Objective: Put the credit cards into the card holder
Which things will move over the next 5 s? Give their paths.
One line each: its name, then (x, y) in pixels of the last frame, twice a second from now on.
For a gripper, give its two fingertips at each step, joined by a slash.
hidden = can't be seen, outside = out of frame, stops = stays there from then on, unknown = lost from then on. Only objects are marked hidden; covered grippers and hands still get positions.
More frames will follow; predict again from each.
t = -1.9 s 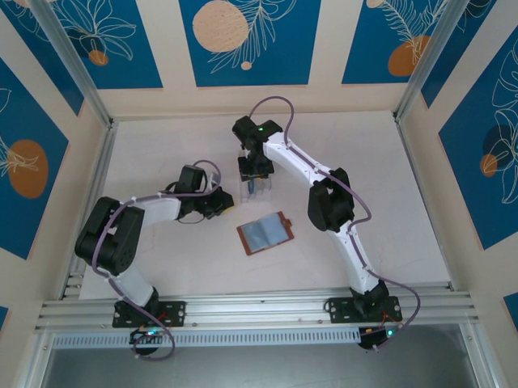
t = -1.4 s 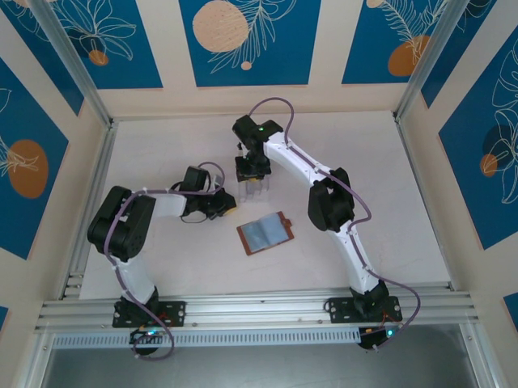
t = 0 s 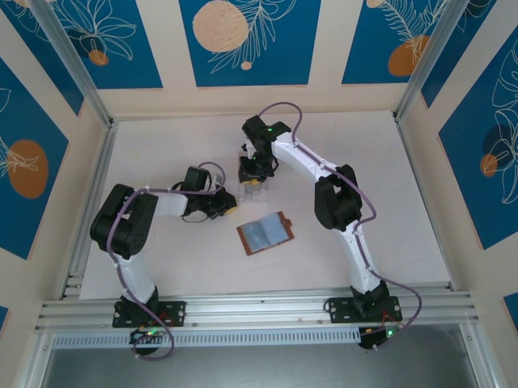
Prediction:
robot's left gripper: (237, 206)/(238, 205) (237, 206)/(238, 205) (233, 200)/(234, 199) (238, 183)/(238, 183) (243, 191)/(244, 191) (249, 195)/(249, 194) (250, 192)/(250, 192) stops

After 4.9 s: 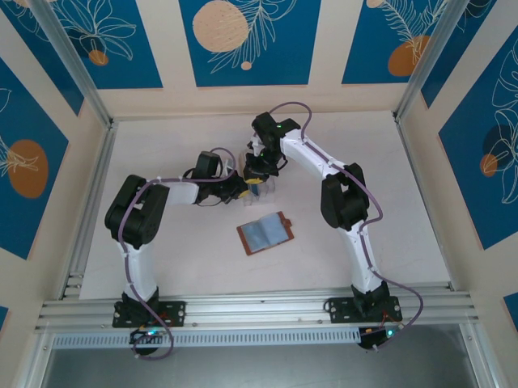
blue credit card: (254, 184) (255, 184) (255, 184) (256, 183) (258, 181) (263, 178) (270, 180) (269, 211) (266, 224) (266, 230) (262, 233)
robot's left gripper: (253, 189)/(253, 189) (253, 189)/(253, 189) (253, 189)/(253, 189) (254, 190)/(254, 190) (254, 189)/(254, 189) (260, 187)/(260, 187) (252, 186)/(253, 186) (255, 232)/(256, 232) (249, 243)/(250, 243) (245, 242)/(246, 242) (239, 240)/(240, 240)
robot's right gripper: (246, 182)/(249, 183) (247, 182)/(251, 183) (251, 183)/(251, 183) (256, 180)/(256, 180) (261, 176)/(262, 176) (267, 171)/(268, 171) (274, 177)/(274, 177) (275, 211)/(275, 211) (273, 222)/(273, 222) (274, 228)/(274, 228) (270, 231)/(270, 231)

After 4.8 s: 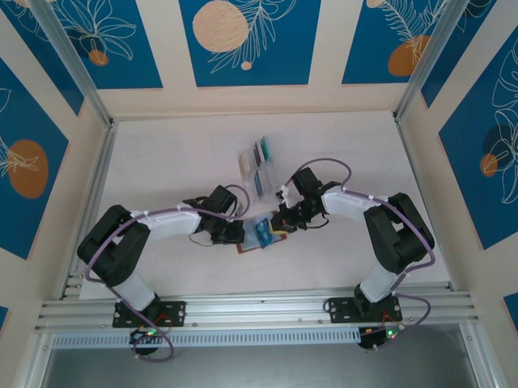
robot's right gripper: (271, 231)/(271, 231) (268, 233)/(268, 233) (269, 234)/(269, 234) (268, 228)/(268, 228) (262, 228)/(263, 228) (260, 229)/(262, 229) (264, 229)/(264, 229) (268, 240)/(268, 241) (266, 236)/(267, 236) (264, 237)/(264, 237) (262, 236)/(262, 236)

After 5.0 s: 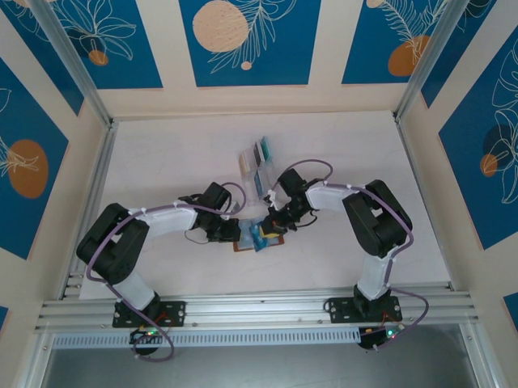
blue credit card: (259, 237) (257, 233) (254, 233) (250, 233) (250, 235) (249, 237) (248, 237) (247, 237) (248, 237) stops
robot's right gripper: (262, 236)/(262, 236) (261, 231)/(261, 231) (259, 230)/(259, 230) (254, 232)/(254, 232) (249, 234)/(252, 234) (255, 237)/(261, 238) (256, 238)/(259, 239) (253, 239)/(255, 239) (261, 226)/(267, 225) (266, 229)/(273, 227) (270, 229)/(270, 229)

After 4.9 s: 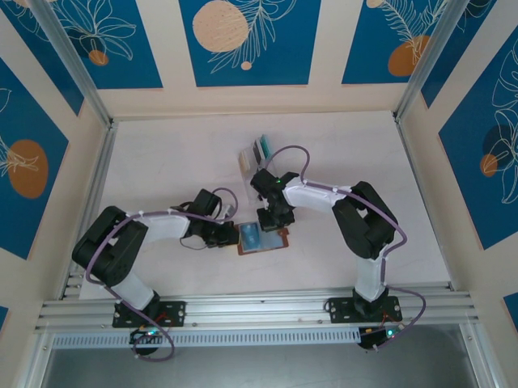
brown leather card holder: (262, 237) (265, 238) (266, 238) (266, 238) (268, 238) (273, 238) (274, 238) (273, 238) (272, 237) (269, 237) (267, 237)
blue credit card: (251, 237) (254, 238) (255, 238) (255, 238) (257, 238) (261, 238) (263, 238) (262, 238) (260, 238) (257, 238) (256, 238)
robot's left gripper: (239, 243)/(240, 243) (242, 244)/(243, 243) (243, 243)/(244, 243) (243, 243)/(244, 243) (245, 244)/(246, 244) (250, 244)/(251, 244) (251, 244)/(252, 244) (249, 244)/(250, 244) (248, 244)/(249, 244) (244, 243)/(245, 242) (236, 224)/(237, 223)
robot's right gripper: (271, 230)/(271, 230) (262, 231)/(263, 231) (272, 227)/(279, 225) (273, 229)/(277, 228) (273, 228)/(273, 228) (256, 233)/(260, 232) (248, 235)/(258, 236) (262, 232)/(262, 232) (262, 241)/(262, 241) (263, 228)/(269, 228) (260, 186)/(268, 185)

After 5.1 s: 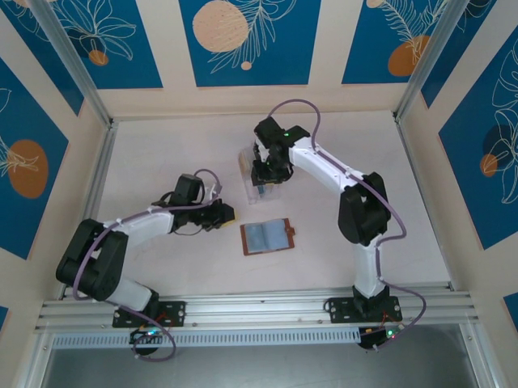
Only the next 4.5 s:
robot's left gripper: (236, 219)/(237, 218) (240, 205)/(242, 204) (242, 203)/(243, 201) (244, 197)/(245, 196) (245, 197)/(246, 195) (246, 196)/(247, 194) (246, 197)/(247, 196) (247, 193)/(249, 192) (251, 184)/(252, 183) (257, 186)/(258, 185)
robot's right gripper: (257, 184)/(266, 183) (257, 181)/(265, 179) (255, 183)/(262, 182) (251, 183)/(258, 182) (251, 185)/(257, 185) (250, 184)/(256, 184) (250, 184)/(254, 184) (252, 183)/(255, 183) (257, 180)/(258, 180) (258, 181)/(261, 181)

